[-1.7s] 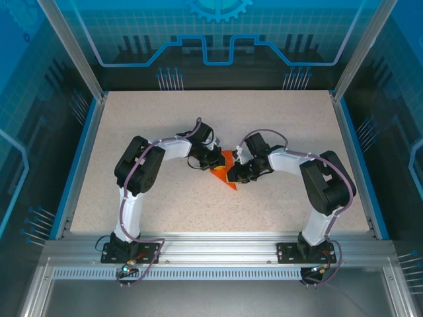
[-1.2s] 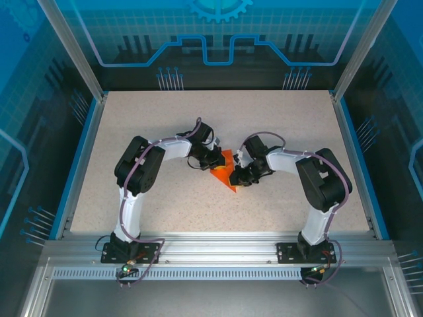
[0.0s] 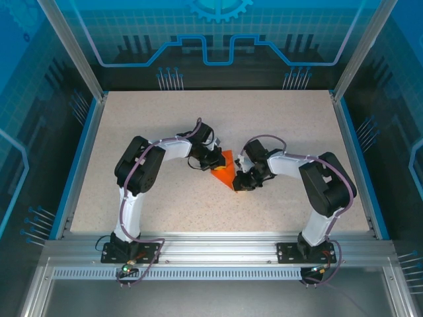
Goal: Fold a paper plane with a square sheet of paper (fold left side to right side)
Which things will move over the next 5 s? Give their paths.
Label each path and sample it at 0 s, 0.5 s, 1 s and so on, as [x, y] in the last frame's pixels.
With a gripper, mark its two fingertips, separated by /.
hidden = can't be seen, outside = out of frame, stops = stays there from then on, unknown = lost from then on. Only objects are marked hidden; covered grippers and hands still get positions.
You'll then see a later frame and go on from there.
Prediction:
robot's left gripper: [224, 167]/[224, 167] [224, 167]/[224, 167] [224, 167]/[224, 167] [224, 167]/[224, 167] [224, 171]/[225, 171] [230, 172]/[230, 172] [228, 173]/[228, 173] [225, 169]/[225, 169] [219, 160]/[219, 160] [214, 155]/[214, 155] [206, 148]/[206, 147]
robot's right gripper: [235, 191]/[237, 191] [240, 197]/[242, 197] [229, 178]/[230, 178] [231, 181]/[231, 181] stops

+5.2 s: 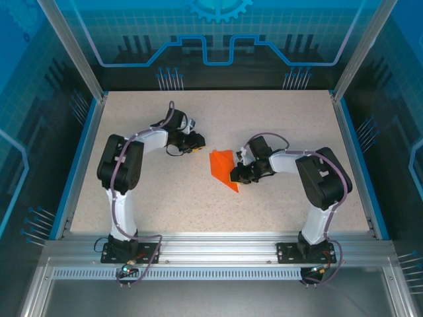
orange folded paper: [223, 168] [224, 168] [225, 168] [225, 168] [227, 167] [231, 146] [232, 141] [233, 140] [236, 140] hidden hidden
robot's left gripper: [200, 148]/[204, 146] [203, 155]/[209, 151] [214, 162]/[220, 158] [219, 162]/[225, 158] [228, 157]/[229, 156] [229, 136]/[229, 136] [230, 127]/[230, 127] [232, 129]/[232, 129] [228, 132]/[232, 128] [188, 130]/[200, 123] [157, 134]/[175, 124]
robot's right gripper: [230, 181]/[232, 181] [236, 160]/[244, 162] [240, 156]/[249, 159] [249, 150]/[258, 154] [251, 150]/[262, 157] [248, 155]/[258, 165] [234, 159]/[240, 168] [237, 143]/[239, 148] [240, 146]/[241, 146] [238, 148]/[238, 148] [242, 151]/[242, 151]

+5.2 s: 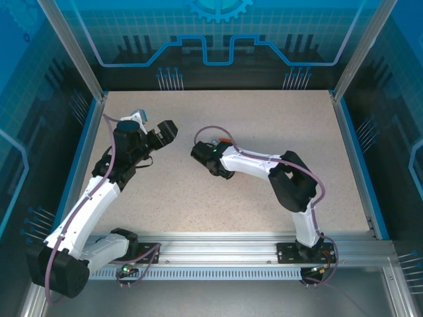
orange folded paper: [225, 156] [230, 167] [231, 168] [232, 168] [232, 169] [229, 169] [229, 170] [231, 172] [231, 171] [230, 167] [228, 165]
robot's left gripper: [155, 135]/[173, 125] [158, 139]/[177, 129] [185, 150]/[199, 141] [213, 159]/[225, 152] [223, 157]/[225, 156] [222, 157]/[222, 157] [224, 158]/[224, 158] [224, 158]/[224, 158] [222, 159]/[225, 159] [214, 158]/[224, 161] [223, 177]/[235, 185]
robot's right gripper: [238, 157]/[238, 156] [227, 178]/[234, 167] [242, 164]/[262, 159] [256, 155]/[274, 161] [260, 157]/[278, 162] [245, 155]/[257, 157] [237, 160]/[243, 161] [238, 160]/[240, 159] [241, 160]/[241, 160] [238, 154]/[238, 154] [237, 152]/[237, 152]

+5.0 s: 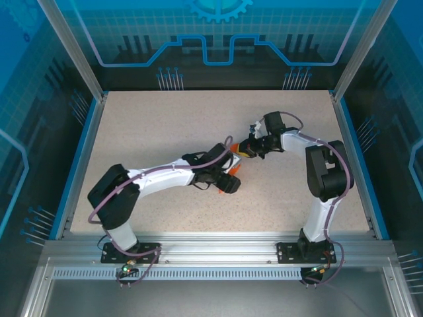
orange folded paper: [228, 165] [229, 165] [229, 166] [229, 167] [229, 168] [236, 165] stops
robot's left gripper: [224, 177]/[235, 185] [224, 175]/[235, 184] [221, 178]/[228, 183] [223, 179]/[227, 183] [225, 182]/[228, 184] [228, 180]/[230, 181] [231, 177]/[233, 178] [232, 181]/[234, 182] [233, 182]/[235, 182] [233, 182]/[237, 183] [228, 174]/[235, 173]
robot's right gripper: [237, 152]/[237, 152] [237, 152]/[237, 152] [237, 153]/[237, 153] [237, 154]/[237, 154] [238, 156]/[238, 156] [257, 147]/[264, 152] [251, 167]/[259, 171] [245, 165]/[253, 169] [240, 164]/[246, 168] stops

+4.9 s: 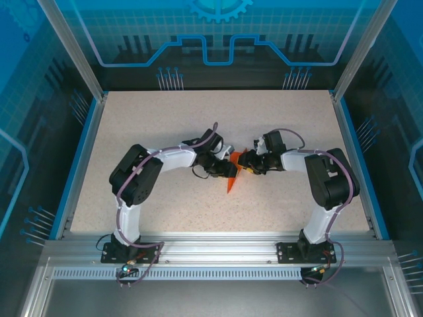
robot's left gripper: [229, 176]/[236, 177] [230, 172]/[237, 172] [234, 171]/[235, 171] [232, 167]/[232, 167] [231, 167]/[231, 167] [229, 168]/[229, 168] [229, 168]/[229, 168] [229, 169]/[229, 169] [229, 169]/[229, 169] [229, 167]/[233, 166] [231, 172]/[239, 171]
robot's right gripper: [238, 164]/[244, 168] [238, 164]/[243, 168] [238, 164]/[244, 168] [241, 154]/[249, 160] [236, 152]/[245, 159] [232, 152]/[240, 159] stops

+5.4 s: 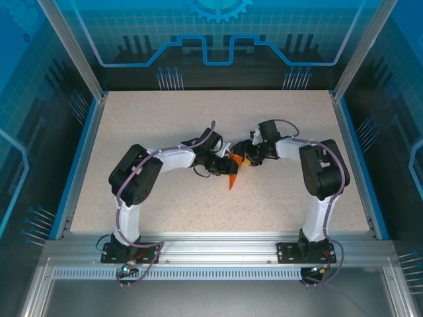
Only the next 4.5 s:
robot's right gripper: [233, 154]/[241, 160] [233, 154]/[241, 160] [233, 154]/[241, 160] [233, 154]/[241, 160] [233, 154]/[241, 160] [233, 154]/[241, 160] [233, 154]/[241, 160] [240, 153]/[249, 161] [246, 154]/[254, 160] [243, 161]/[251, 165]

